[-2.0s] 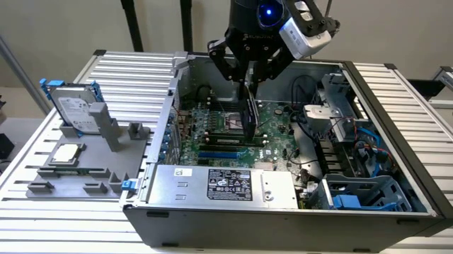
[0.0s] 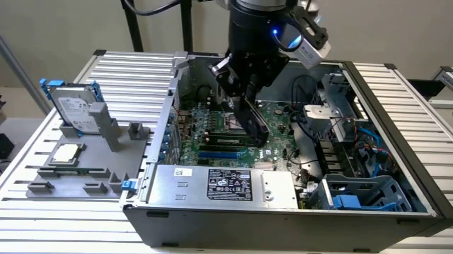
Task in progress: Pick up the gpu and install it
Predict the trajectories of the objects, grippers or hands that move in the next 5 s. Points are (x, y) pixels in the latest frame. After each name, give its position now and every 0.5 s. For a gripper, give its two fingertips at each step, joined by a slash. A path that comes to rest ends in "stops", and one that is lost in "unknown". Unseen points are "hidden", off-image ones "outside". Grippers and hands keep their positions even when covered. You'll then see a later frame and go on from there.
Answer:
black graphics card: (247, 116) (245, 116) (243, 116) (242, 116) (240, 116) (239, 117) (238, 119) (237, 121) (237, 123) (236, 125) (236, 127)
gripper: (244, 106)/(244, 106) (244, 108)/(244, 108) (243, 111)/(243, 111) (243, 112)/(243, 112) (243, 114)/(243, 114) (242, 116)/(242, 116) (242, 117)/(242, 117) (241, 120)/(241, 120) (241, 122)/(241, 122) (241, 124)/(241, 124) (241, 127)/(241, 127)

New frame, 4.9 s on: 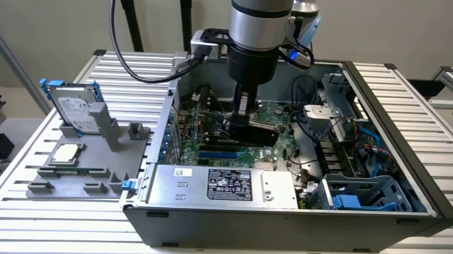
black graphics card: (236, 127) (235, 129) (232, 131) (227, 132) (221, 134) (219, 135) (218, 137) (217, 138) (216, 140) stops
gripper: (241, 126)/(241, 126) (241, 129)/(241, 129) (237, 130)/(237, 130) (229, 131)/(229, 131) (224, 133)/(224, 133) (223, 135)/(223, 135) (223, 138)/(223, 138) (222, 139)/(222, 139) stops

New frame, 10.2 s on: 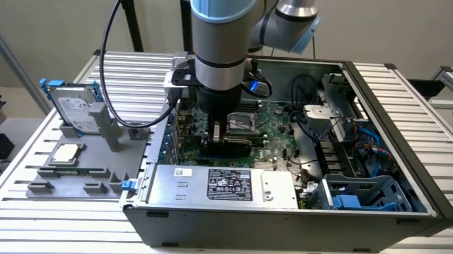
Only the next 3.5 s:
gripper: (218, 144)/(218, 144) (217, 144)/(217, 144) (216, 144)/(216, 144) (216, 145)/(216, 145) (216, 146)/(216, 146) (217, 124)/(215, 156) (217, 116)/(215, 149) (216, 129)/(216, 129)

